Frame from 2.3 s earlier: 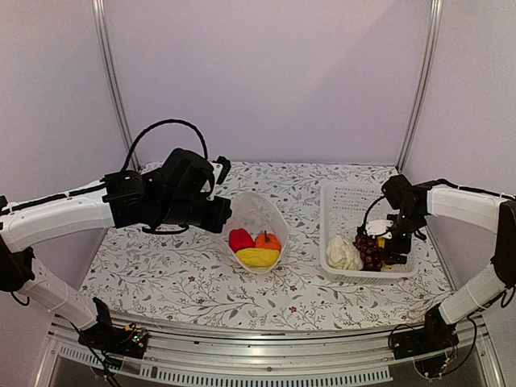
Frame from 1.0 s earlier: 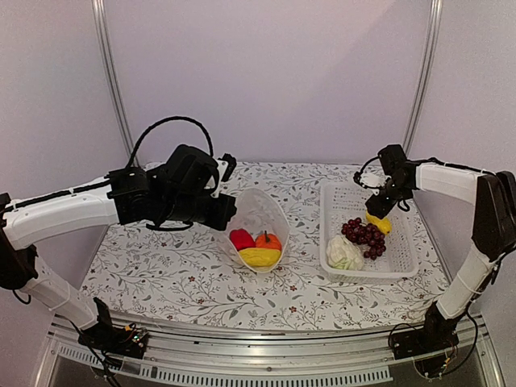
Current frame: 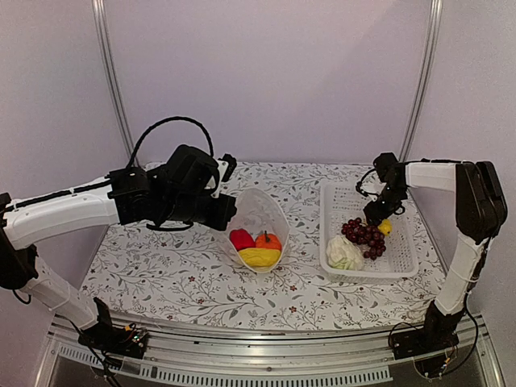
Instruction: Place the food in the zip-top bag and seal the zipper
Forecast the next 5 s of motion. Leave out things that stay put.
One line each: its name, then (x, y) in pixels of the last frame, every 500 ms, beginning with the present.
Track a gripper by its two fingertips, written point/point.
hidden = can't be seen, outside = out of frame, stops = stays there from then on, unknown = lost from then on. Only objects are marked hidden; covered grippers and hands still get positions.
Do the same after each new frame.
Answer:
yellow toy corn cob: (380, 223) (376, 185) (329, 187) (282, 226) (255, 243) (249, 244) (256, 239) (260, 252) (256, 253) (255, 253) (251, 250)
robot's left gripper: (234, 211)/(234, 211) (237, 213)/(237, 213) (239, 213)/(239, 213) (243, 212)/(243, 212) (241, 210)/(241, 210) (238, 211)/(238, 211) (235, 212)/(235, 212) (234, 209)/(234, 209) (235, 211)/(235, 211) (234, 211)/(234, 211) (220, 209)/(230, 211)
robot's right gripper: (371, 222)/(382, 213) (368, 188)/(379, 180) (329, 183)/(331, 169) (287, 238)/(281, 215) (255, 255)/(247, 233) (251, 254)/(243, 233) (257, 242)/(253, 222) (255, 236)/(255, 204) (263, 261)/(256, 229) (269, 273)/(263, 252) (261, 252)/(261, 252)

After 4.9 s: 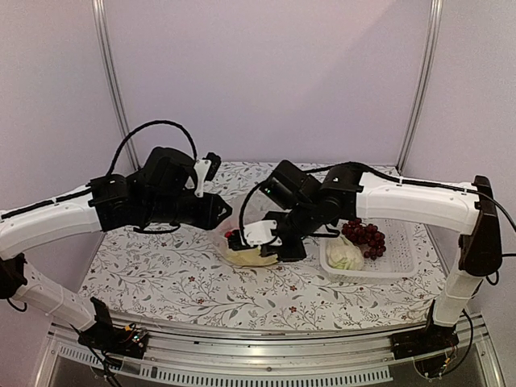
yellow toy corn cob: (251, 259) (255, 266) (258, 268) stops
red toy pepper: (236, 240) (236, 251) (237, 255) (238, 257) (238, 258) (235, 258) stops
bunch of dark red grapes: (364, 236) (364, 236) (364, 236) (364, 236) (364, 236) (364, 236) (364, 236) (364, 236) (365, 236) (367, 235) (368, 224)
robot's left gripper: (223, 210)/(230, 211) (187, 203)/(204, 209) (201, 220)/(216, 229) (213, 222)/(224, 231) (221, 226)/(224, 229) stops
robot's right gripper: (263, 255)/(263, 255) (259, 228)/(259, 227) (263, 236)/(263, 235) (272, 242)/(272, 241) (275, 243)/(275, 243) (281, 232)/(277, 210) (345, 194)/(351, 178) (365, 217)/(373, 204) (365, 232)/(374, 219) (368, 231)/(372, 225) (374, 216)/(376, 214)

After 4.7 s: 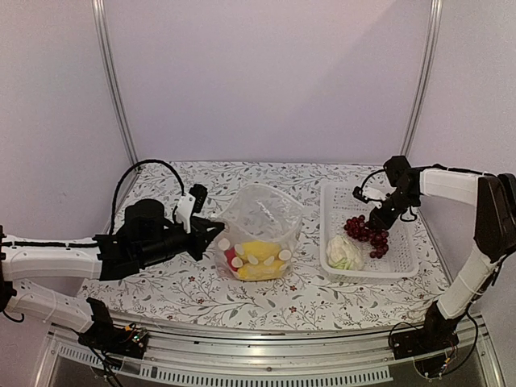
bunch of dark red grapes: (368, 234) (368, 212) (361, 179) (325, 160) (279, 175) (266, 195) (265, 217) (270, 230) (272, 233) (267, 232) (262, 234)
robot's right gripper: (370, 226)/(373, 223) (377, 205)/(379, 203) (370, 169)/(371, 167) (331, 141)/(332, 139) (286, 158)/(286, 156) (272, 179)/(272, 177) (266, 207)/(267, 205) (271, 220)/(271, 218) (274, 224)/(274, 222) (265, 228)/(267, 215) (283, 202)/(288, 184)

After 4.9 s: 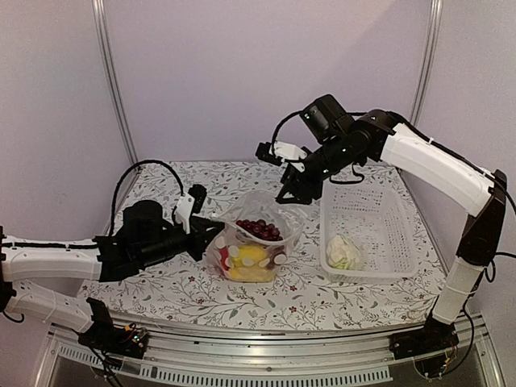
white toy cauliflower: (344, 254) (344, 254) (344, 254) (344, 254) (344, 254) (344, 254) (344, 254) (344, 252) (343, 247) (347, 241) (352, 235)
robot's right gripper: (279, 201)/(284, 184) (286, 209)/(286, 207) (287, 203)/(288, 201) (298, 199)/(304, 180) (343, 232)/(350, 220) (346, 244)/(351, 236) (343, 260)/(351, 245) (338, 263)/(348, 246) (337, 255)/(349, 236) (347, 245)/(359, 231) (354, 239)/(361, 232)

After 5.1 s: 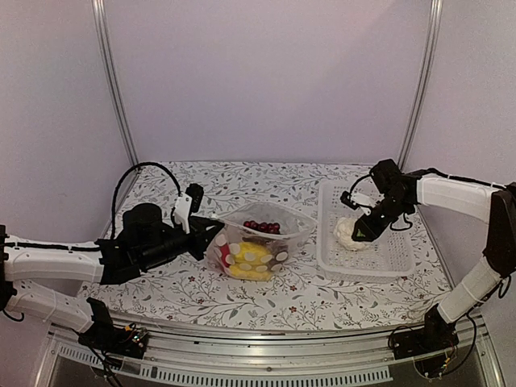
clear zip-top bag with white dots: (259, 239) (258, 240) (257, 240) (257, 241) (257, 242) (257, 244) (257, 244) (256, 244) (255, 245) (253, 246) (251, 246)
red toy pepper: (227, 254) (226, 254) (226, 255) (226, 255) (225, 256) (225, 257) (225, 257) (224, 258) (223, 259) (221, 261) (219, 263)
white toy cauliflower: (353, 233) (342, 194) (323, 175) (293, 198) (274, 214) (274, 217) (272, 220) (266, 228) (262, 233) stops
robot's left gripper: (223, 224)/(223, 224) (223, 223)/(223, 223) (222, 224)/(222, 224) (222, 225)/(222, 225) (224, 227)/(224, 227) (225, 227)/(225, 227) (226, 228)/(226, 228) (227, 229)/(227, 229) (230, 230)/(230, 230) (234, 229)/(234, 229) (235, 229)/(235, 230)
robot's right gripper: (355, 237)/(362, 230) (356, 195)/(363, 186) (330, 185)/(332, 175) (297, 208)/(297, 197) (285, 219)/(285, 209) (285, 222)/(284, 212) (285, 224)/(285, 214) (279, 229)/(279, 220) (271, 239)/(271, 229) stops

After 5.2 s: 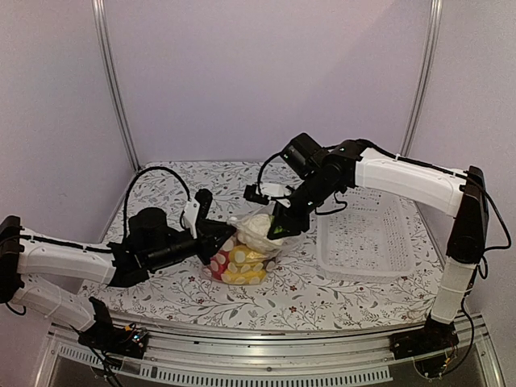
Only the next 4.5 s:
clear zip-top bag with white dots: (250, 247) (250, 247) (248, 247) (240, 249) (240, 248) (241, 248) (240, 247) (240, 247) (240, 246) (252, 240)
yellow toy corn cob: (247, 256) (246, 256) (245, 256) (238, 257) (235, 256) (233, 256) (231, 256) (231, 256) (229, 256) (240, 254)
yellow toy corn cob: (243, 276) (243, 276) (243, 276) (236, 276) (232, 276) (229, 276) (228, 276) (227, 277) (226, 277) (241, 271)
red toy pepper: (218, 264) (218, 264) (217, 264) (211, 263) (208, 262) (206, 262) (204, 263) (204, 264) (203, 262) (219, 253)
bunch of dark red grapes: (256, 241) (256, 241) (255, 241) hidden (248, 234) (246, 234) (244, 234) (244, 234) (244, 234) (253, 232)
white toy cauliflower: (260, 232) (260, 232) (258, 234) (250, 238) (261, 240) (266, 242) (266, 242) (266, 241) (265, 242) (269, 243)
robot's left gripper: (234, 227)/(236, 229) (228, 221)/(234, 227) (229, 224)/(231, 226) (228, 225)/(228, 225) (218, 225)/(218, 225) (217, 224)/(217, 224) (216, 226)/(216, 226) (214, 227)/(214, 227) (214, 226)/(214, 226) (217, 231)/(217, 231)
robot's right gripper: (270, 238)/(271, 227) (270, 237)/(271, 226) (269, 239)/(271, 228) (257, 246)/(260, 230) (280, 244)/(281, 217) (281, 256)/(280, 236) (292, 227)/(293, 212) (289, 234)/(291, 223) (284, 237)/(284, 237) (295, 208)/(295, 208)

